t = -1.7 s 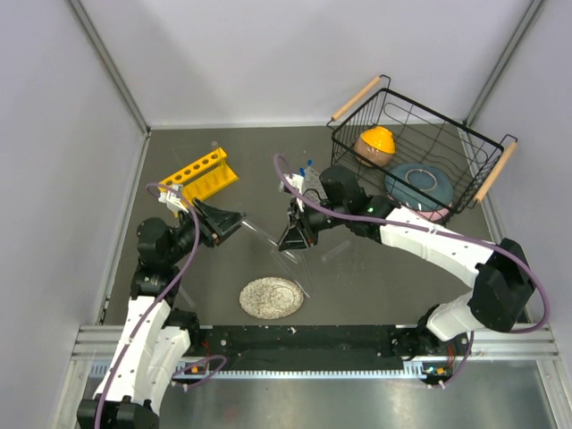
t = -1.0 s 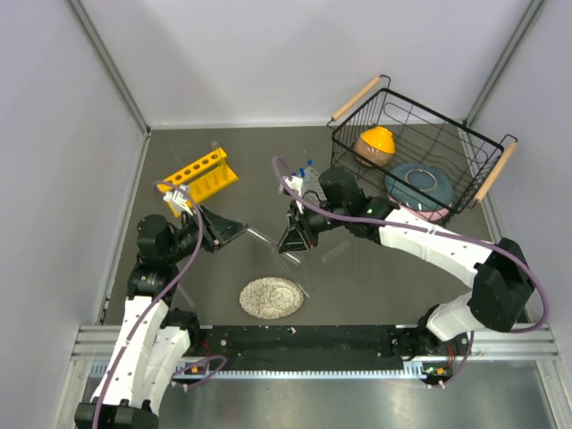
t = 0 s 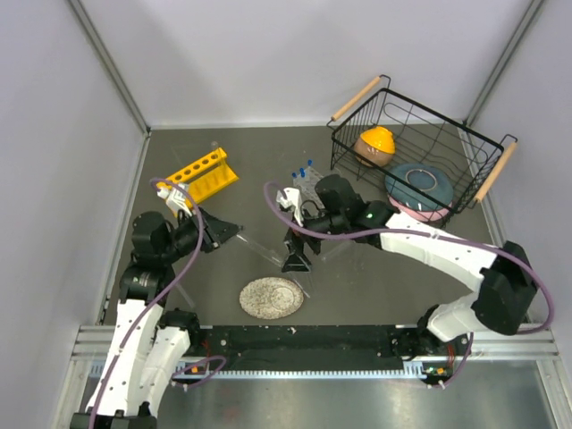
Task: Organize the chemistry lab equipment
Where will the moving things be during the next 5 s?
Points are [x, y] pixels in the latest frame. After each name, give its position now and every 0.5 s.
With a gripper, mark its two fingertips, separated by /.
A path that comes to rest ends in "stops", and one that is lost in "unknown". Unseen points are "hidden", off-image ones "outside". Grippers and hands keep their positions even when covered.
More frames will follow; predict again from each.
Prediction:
long glass test tube: [261, 250] [218, 197] [205, 168] [201, 156] [205, 157] [209, 162] [211, 166] stops
robot's left gripper: [240, 227]/[242, 226] [204, 177]/[208, 176] [190, 145]/[195, 144] [195, 132]/[200, 132] [198, 137]/[203, 137] [204, 144]/[208, 144] [199, 146]/[214, 144] [172, 135]/[198, 131] [176, 196]/[207, 193] [176, 217]/[208, 216] [178, 218]/[210, 217]
robot's right gripper: [281, 268]/[285, 241] [317, 250]/[320, 220] [322, 256]/[323, 225] [323, 257]/[323, 226] [323, 258]/[323, 227] [324, 259]/[324, 228] [325, 260]/[324, 229] [327, 262]/[326, 232] [326, 254]/[329, 226] [322, 244]/[335, 223] [314, 259]/[325, 244]

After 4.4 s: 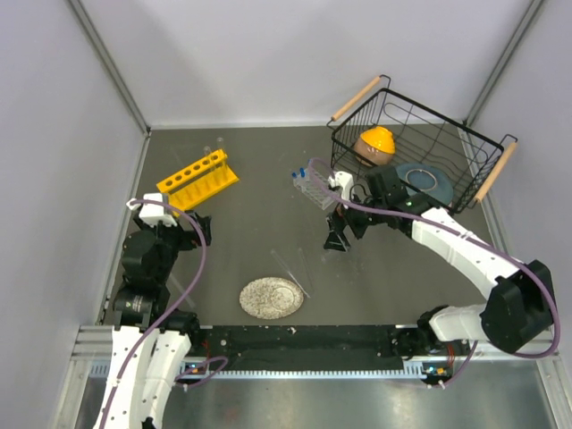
long glass test tube: [290, 273] [290, 273] [290, 273] [290, 273] [295, 271] [292, 267] [291, 255] [293, 253] [292, 260] [292, 262] [272, 245]
thin glass test tube: [305, 268] [305, 268] [305, 268] [305, 268] [311, 269] [319, 265] stops
robot's left gripper: [176, 217]/[208, 215] [178, 218]/[210, 217] [178, 218]/[209, 217] [169, 220]/[201, 217] [149, 224]/[182, 216] [150, 224]/[183, 216] [211, 231]/[229, 226] [252, 242]/[258, 235] [272, 245]/[275, 241] [272, 246]/[274, 244] [261, 234]/[264, 232]
robot's right gripper: [324, 245]/[336, 224] [315, 257]/[326, 240] [298, 277]/[306, 263] [282, 265]/[287, 256] [284, 269]/[289, 261] [281, 265]/[283, 262] [283, 239]/[285, 236] [283, 248]/[285, 246] [279, 259]/[280, 256] [279, 259]/[280, 256] [284, 261]/[292, 237]

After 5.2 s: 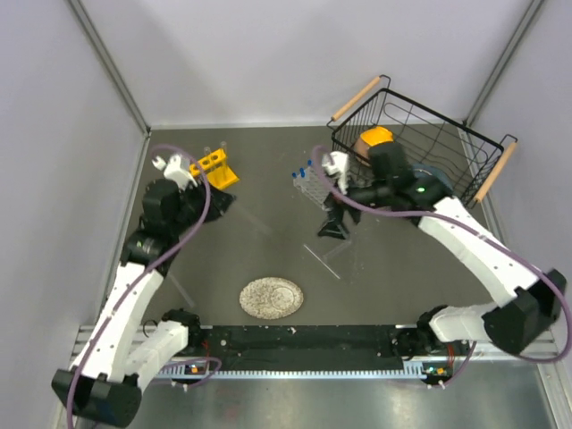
long glass test tube: [248, 217] [196, 168] [191, 157] [194, 159] [197, 166] [199, 173] stops
robot's left gripper: [230, 198]/[234, 196] [194, 164]/[199, 163] [185, 147]/[190, 146] [184, 141]/[190, 140] [187, 143]/[192, 142] [193, 155]/[198, 155] [189, 166]/[206, 163] [163, 155]/[193, 149] [188, 208]/[216, 204] [191, 218]/[219, 215] [188, 218]/[217, 214]
robot's right gripper: [316, 234]/[323, 205] [332, 251]/[334, 221] [334, 250]/[335, 219] [333, 252]/[334, 220] [333, 252]/[334, 220] [333, 252]/[334, 220] [333, 253]/[334, 223] [337, 256]/[338, 226] [338, 271]/[340, 243] [331, 281]/[343, 260] [326, 276]/[333, 264]

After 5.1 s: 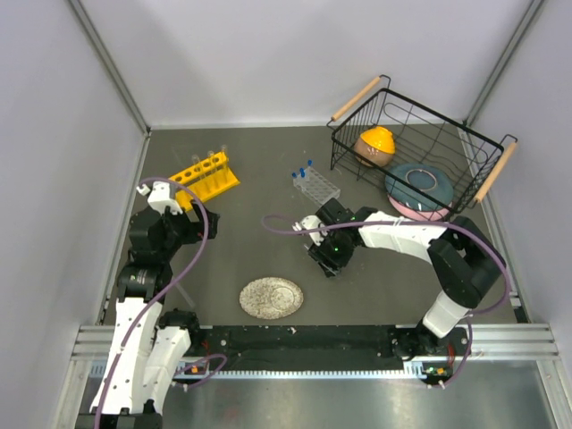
thin glass test tube: [322, 261] [320, 262] [312, 262] [303, 259] [302, 261] [303, 262] [293, 257] [279, 247] [242, 218] [206, 192] [186, 178]
robot's left gripper: [188, 218]/[216, 214] [186, 218]/[215, 214] [194, 217]/[221, 215] [253, 245]/[258, 235] [277, 243]/[283, 235] [287, 244]/[293, 240] [294, 248]/[296, 247] [268, 232]/[271, 231] [197, 189]/[201, 188] [177, 166]/[181, 165] [179, 159]/[183, 159]
robot's right gripper: [328, 275]/[334, 265] [329, 270]/[331, 266] [320, 275]/[321, 272] [313, 267]/[314, 264] [313, 271]/[313, 269] [312, 272]/[313, 270] [313, 272]/[313, 269] [322, 264]/[328, 238] [343, 254]/[348, 225] stops

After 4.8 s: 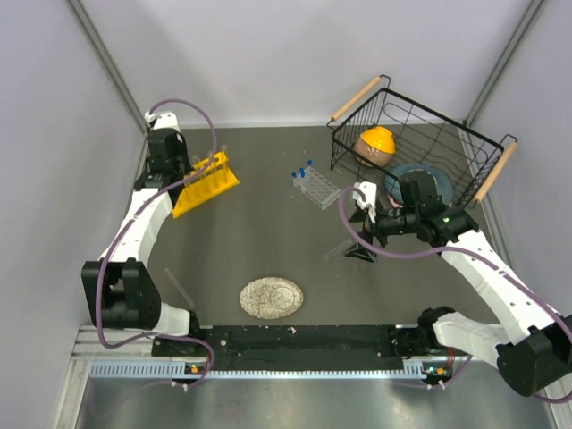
robot's left gripper: [176, 161]/[180, 160] [177, 161]/[180, 160] [176, 161]/[180, 160] [177, 160]/[181, 159] [178, 158]/[182, 156] [181, 162]/[185, 161] [187, 170]/[190, 169] [185, 178]/[201, 174] [167, 167]/[189, 160] [180, 209]/[208, 203] [193, 221]/[220, 219]
robot's right gripper: [344, 252]/[349, 221] [344, 252]/[349, 221] [344, 253]/[349, 222] [344, 253]/[349, 222] [344, 253]/[349, 222] [344, 253]/[349, 222] [344, 253]/[349, 222] [344, 253]/[349, 222] [345, 256]/[349, 226] [343, 263]/[341, 233] [332, 248]/[340, 233]

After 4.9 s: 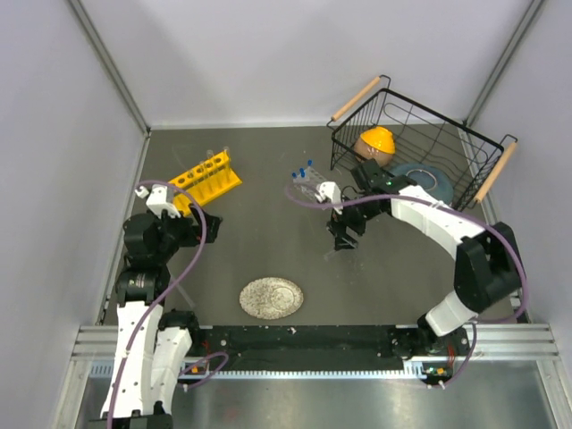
short clear tube: [338, 250] [338, 250] [338, 250] [338, 250] [331, 251] [325, 249] [321, 246] hidden hidden hidden hidden
robot's left gripper: [192, 219]/[219, 217] [193, 223]/[220, 222] [191, 224]/[218, 222] [191, 224]/[218, 222] [191, 224]/[218, 222] [194, 224]/[220, 223] [236, 236]/[257, 239] [288, 229]/[309, 239] [308, 239]/[322, 249] [314, 251]/[323, 257] [309, 257]/[313, 260]
robot's right gripper: [335, 248]/[339, 227] [334, 261]/[348, 255] [330, 248]/[353, 250] [330, 240]/[355, 239] [325, 247]/[345, 243] [321, 242]/[343, 236] [325, 215]/[350, 196] [351, 231]/[364, 209] [353, 233]/[363, 209] [352, 233]/[363, 209] [352, 239]/[358, 214]

